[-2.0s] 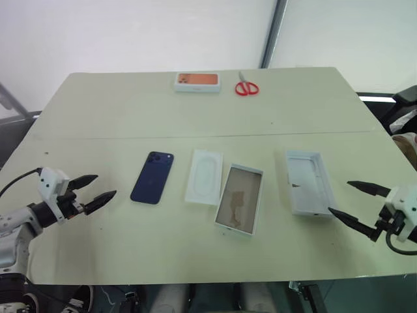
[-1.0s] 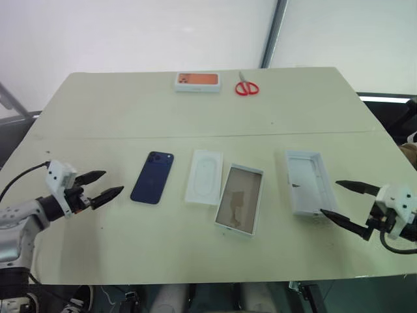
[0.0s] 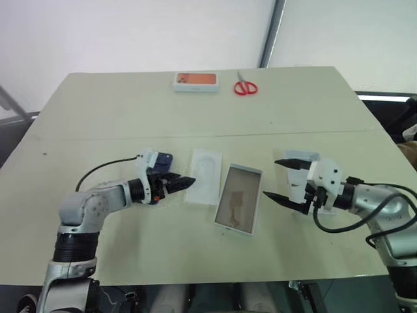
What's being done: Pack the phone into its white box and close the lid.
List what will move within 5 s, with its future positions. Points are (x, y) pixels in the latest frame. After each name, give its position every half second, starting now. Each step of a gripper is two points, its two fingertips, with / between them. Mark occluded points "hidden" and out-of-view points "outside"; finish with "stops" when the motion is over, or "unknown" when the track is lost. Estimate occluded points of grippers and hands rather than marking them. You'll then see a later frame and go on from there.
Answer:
white insert tray: (205, 177) (205, 177) (215, 179) (204, 165) (200, 154) (199, 143) (203, 134) (215, 157) (222, 167) (225, 174) (222, 174)
white box base with brown interior: (239, 200) (239, 200) (255, 206) (256, 206) (251, 201) (236, 190) (220, 178) (222, 176) stops
left gripper: (180, 175)/(195, 179) (201, 177)/(207, 179) (197, 184)/(202, 185) (189, 172)/(192, 173) (185, 163)/(188, 164) (184, 154)/(187, 155) (187, 147)/(191, 148) (199, 166)/(202, 168) (206, 173)/(209, 175) (214, 170)/(219, 171) (190, 163)/(201, 168)
right gripper: (274, 162)/(263, 192) (273, 160)/(261, 190) (274, 160)/(261, 190) (256, 184)/(247, 216) (238, 211)/(233, 236) (233, 217)/(231, 221) (218, 192)/(215, 207) (251, 185)/(246, 209) (259, 172)/(250, 195) (261, 168)/(251, 189) (242, 168)/(236, 182)

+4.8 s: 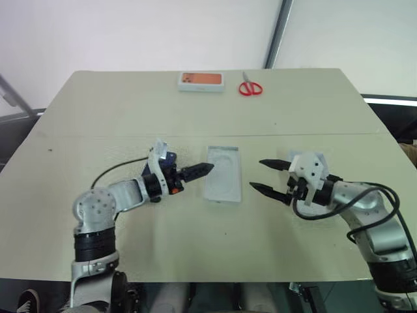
dark blue phone: (152, 177) (152, 177) (152, 177) (152, 177) (152, 177) (152, 177) (159, 178) (160, 177) (160, 175) (160, 173) (161, 168)
left gripper: (208, 164)/(214, 166) (162, 161)/(180, 171) (165, 163)/(182, 173) (153, 163)/(171, 171) (136, 171)/(146, 174) (140, 177)/(149, 177) (149, 179)/(158, 178) (153, 182)/(161, 181) (156, 185)/(162, 183) (160, 188)/(164, 185) (163, 182)/(166, 179)
right gripper: (259, 161)/(249, 183) (217, 179)/(217, 181) (212, 177)/(212, 179) (208, 162)/(208, 164) (176, 173)/(177, 176) (167, 177)/(168, 181) (168, 177)/(169, 181) (169, 177)/(170, 181) (170, 177)/(171, 181) (171, 177)/(172, 182) (184, 173)/(183, 187)

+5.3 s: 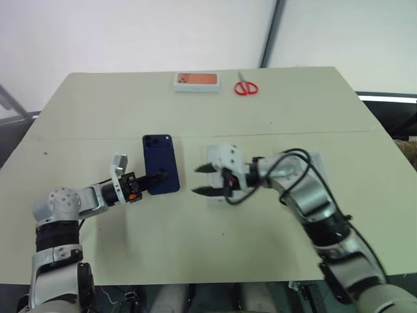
dark blue phone: (161, 164) (164, 162) (168, 160) (171, 157) (184, 167) (198, 179) (203, 181) (203, 181) (212, 182) (231, 184) (250, 186)
white insert tray: (222, 173) (222, 172) (219, 173) (205, 179) (201, 182) (201, 182) hidden hidden hidden hidden hidden
white box base with brown interior: (222, 173) (222, 173) (219, 174) (206, 180) (201, 183) (201, 183) (201, 183) (201, 183) (212, 184) (231, 185) (251, 188)
left gripper: (165, 177)/(168, 175) (169, 175)/(172, 173) (173, 173)/(176, 171) (176, 171)/(179, 169) (187, 180)/(190, 177) (193, 186)/(197, 183) (187, 180)/(192, 177) (171, 173)/(177, 172) (189, 184)/(191, 184) (211, 186)/(213, 187) (231, 188)/(232, 189)
right gripper: (194, 171)/(191, 190) (213, 186)/(211, 201) (215, 192)/(213, 201) (202, 197)/(200, 213) (213, 186)/(209, 211) (235, 172)/(228, 195) (233, 168)/(226, 190) (227, 170)/(222, 184) (231, 182)/(231, 184) (248, 186)/(248, 188) (269, 190)/(269, 192)

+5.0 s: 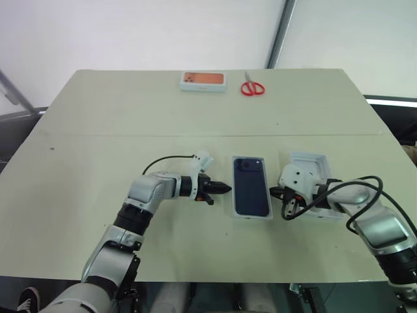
white box lid with blue phone picture: (315, 185) (317, 185) (320, 185) (320, 184) (317, 185) (314, 183) (309, 181) (277, 141) (227, 139) (216, 167) (221, 174)
left gripper: (231, 188)/(232, 189) (217, 184)/(219, 185) (199, 174)/(204, 178) (187, 159)/(196, 178) (187, 165)/(192, 189) (189, 170)/(195, 195) (191, 170)/(197, 195) (187, 162)/(195, 185) (183, 153)/(194, 173) (190, 159)/(200, 175) (204, 169)/(210, 178)
right gripper: (269, 190)/(269, 192) (275, 190)/(275, 192) (286, 184)/(282, 191) (304, 166)/(284, 189) (304, 171)/(282, 195) (301, 171)/(284, 189) (297, 179)/(292, 185) (266, 147)/(263, 149) (223, 149)/(221, 148) (215, 169)/(212, 169) (224, 165)/(222, 167)

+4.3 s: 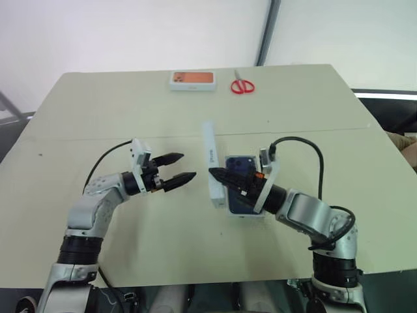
white box lid with blue phone picture: (214, 165) (219, 171) (224, 177) (235, 186) (242, 190) (244, 190) (250, 187) (254, 185) (255, 186) (254, 186) (252, 189)
left gripper: (184, 155)/(197, 173) (198, 165)/(206, 176) (212, 175)/(215, 179) (230, 181)/(231, 182) (221, 188)/(223, 189) (217, 191)/(219, 192) (226, 184)/(227, 185) (231, 180)/(232, 181) (233, 162)/(234, 164) (243, 156)/(245, 157) (243, 178)/(244, 182)
right gripper: (211, 171)/(208, 170) (220, 167)/(218, 167) (229, 163)/(228, 165) (258, 162)/(257, 164) (268, 167)/(267, 168) (263, 175)/(263, 176) (267, 175)/(267, 176) (272, 176)/(271, 177) (272, 162)/(271, 164) (264, 159)/(263, 161) (263, 185)/(261, 188)

